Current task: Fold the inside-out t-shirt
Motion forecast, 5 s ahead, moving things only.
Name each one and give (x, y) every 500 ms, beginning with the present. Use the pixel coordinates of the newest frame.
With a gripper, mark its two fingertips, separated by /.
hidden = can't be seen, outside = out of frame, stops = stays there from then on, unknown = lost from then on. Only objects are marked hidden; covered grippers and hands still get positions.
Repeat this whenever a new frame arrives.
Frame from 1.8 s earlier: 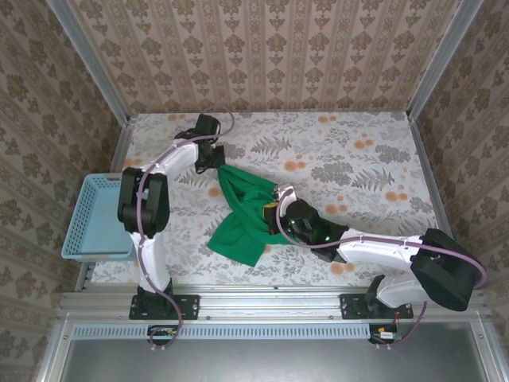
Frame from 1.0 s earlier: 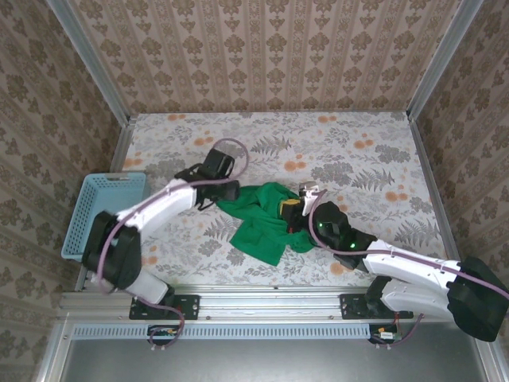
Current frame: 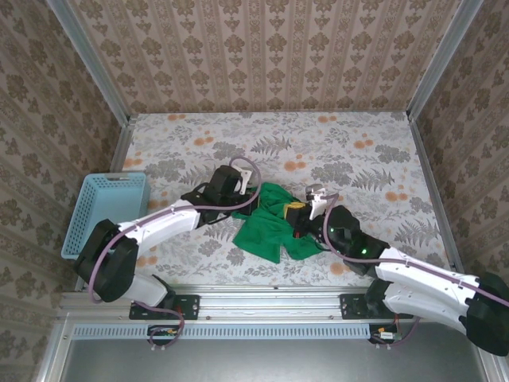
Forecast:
green t-shirt: (276, 223) (271, 215) (270, 213) (271, 216) (271, 216) (265, 196) (268, 210) (270, 215) (272, 216) (268, 207) (272, 212)
robot's left gripper: (257, 200)/(257, 200) (230, 191)/(230, 191) (240, 191)/(241, 191) (252, 190)/(252, 190) (249, 190)/(249, 190) (219, 161)/(219, 161) (231, 171)/(231, 171) (244, 185)/(244, 185) (242, 190)/(243, 190) (230, 168)/(231, 168) (244, 177)/(256, 179)
robot's right gripper: (285, 206)/(285, 206) (301, 205)/(301, 204) (306, 231)/(315, 229) (282, 209)/(301, 204) (283, 214)/(285, 213) (301, 191)/(302, 191) (305, 227)/(314, 225) (286, 211)/(308, 206) (263, 210)/(285, 201) (269, 203)/(270, 202) (294, 212)/(295, 211)

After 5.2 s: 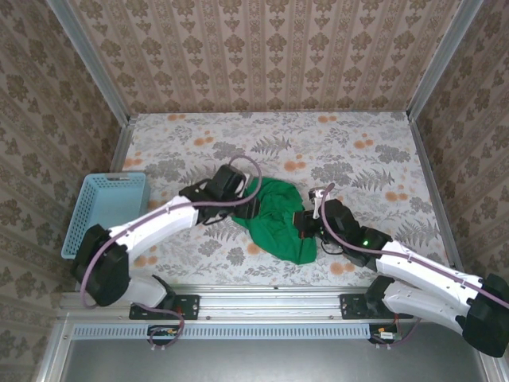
robot's left gripper: (240, 204)/(255, 207) (255, 218)/(264, 220) (252, 214)/(252, 214) (267, 214)/(267, 214) (270, 217)/(271, 217) (264, 216)/(268, 218) (263, 218)/(269, 221) (264, 219)/(275, 224) (270, 226)/(281, 231) (272, 226)/(283, 232) (272, 220)/(272, 220)
robot's right gripper: (295, 214)/(296, 214) (293, 211)/(294, 211) (312, 220)/(313, 220) (312, 210)/(332, 211) (274, 220)/(290, 217) (282, 214)/(282, 214) (291, 223)/(291, 223) (292, 235)/(293, 235) (288, 239)/(288, 239) (282, 244)/(282, 243) (283, 245)/(288, 244)

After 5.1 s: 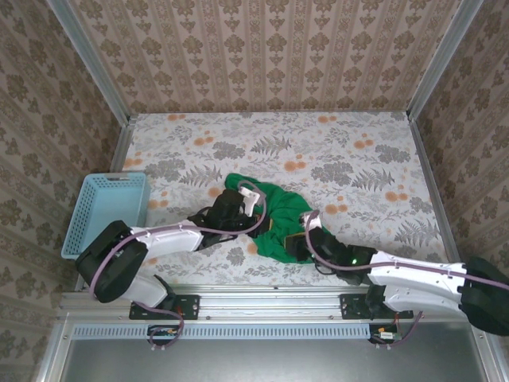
robot's left gripper: (271, 222)/(272, 222) (272, 224)/(272, 224) (269, 224)/(269, 224) (264, 209)/(271, 213) (264, 227)/(273, 234) (273, 235)/(273, 235) (267, 236)/(267, 236) (270, 236)/(270, 237) stops
robot's right gripper: (287, 238)/(293, 236) (281, 235)/(291, 233) (284, 229)/(285, 229) (291, 225)/(291, 225) (287, 221)/(287, 221) (295, 230)/(295, 230) (314, 218)/(315, 218) (298, 225)/(310, 223) (288, 241)/(297, 239) (292, 230)/(294, 229) (290, 230)/(293, 229)

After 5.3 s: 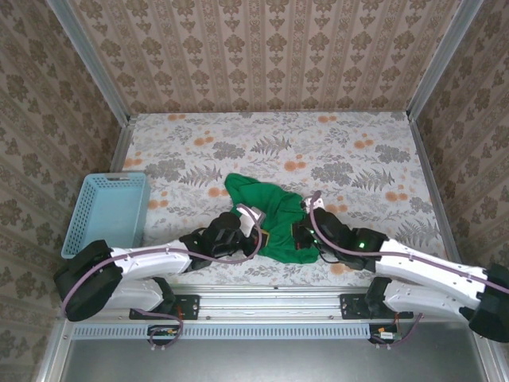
robot's left gripper: (268, 235)/(268, 235) (260, 231)/(270, 240) (257, 223)/(277, 240) (260, 216)/(264, 218) (266, 222)/(266, 222) (257, 225)/(258, 226) (257, 221)/(257, 221) (259, 221)/(259, 221) (256, 223)/(256, 223) (255, 223)/(255, 223) (259, 207)/(259, 207)
robot's right gripper: (294, 225)/(295, 225) (298, 223)/(299, 223) (271, 211)/(272, 211) (273, 211)/(276, 210) (275, 228)/(281, 226) (269, 220)/(277, 218) (280, 221)/(282, 220) (265, 221)/(273, 218) (264, 221)/(272, 218) (276, 213)/(277, 212) (275, 213)/(276, 213)

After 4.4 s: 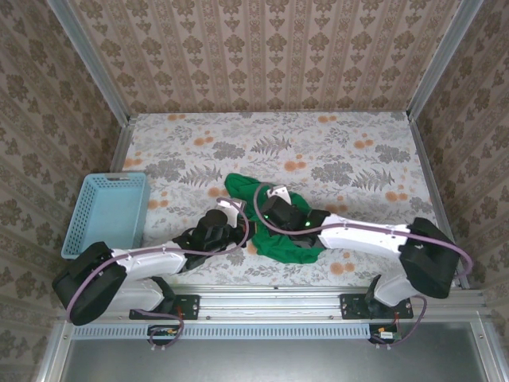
green t-shirt: (279, 219) (279, 219) (279, 219) (279, 219) (279, 219) (277, 219) (277, 217) (288, 216) (305, 217) (307, 216) (298, 213)
robot's left gripper: (256, 223)/(256, 223) (258, 206)/(259, 206) (255, 218)/(263, 223) (259, 221)/(267, 226) (261, 216)/(261, 216) (238, 206)/(239, 206) (234, 211)/(234, 211) (248, 190)/(249, 190) (258, 211)/(258, 211) (273, 217)/(273, 217) (252, 199)/(252, 199)
robot's right gripper: (274, 214)/(276, 213) (275, 215)/(275, 215) (269, 206)/(269, 206) (265, 208)/(265, 208) (263, 210)/(274, 208) (298, 223)/(322, 222) (304, 232)/(313, 232) (350, 168)/(350, 168) (320, 200)/(321, 200) (324, 192)/(325, 192) (325, 190)/(326, 190)

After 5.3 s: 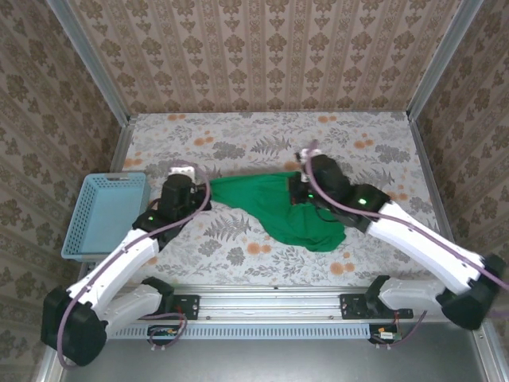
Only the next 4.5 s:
green t-shirt: (288, 208) (265, 213) (267, 207) (270, 202) (273, 197) (279, 201) (285, 205) (289, 207) stops
robot's left gripper: (207, 188)/(207, 188) (184, 210)/(202, 206) (243, 193)/(263, 196) (254, 190)/(259, 191) (250, 151)/(251, 151) (223, 185)/(223, 185) (217, 197)/(218, 196) (218, 208)/(231, 207) (239, 217)/(258, 223) (248, 211)/(266, 218)
robot's right gripper: (291, 180)/(292, 180) (291, 190)/(315, 187) (305, 213)/(327, 216) (303, 222)/(308, 223) (321, 183)/(322, 183) (307, 235)/(309, 234) (292, 227)/(308, 222) (275, 226)/(288, 221) (273, 213)/(273, 213) (277, 218)/(278, 217)

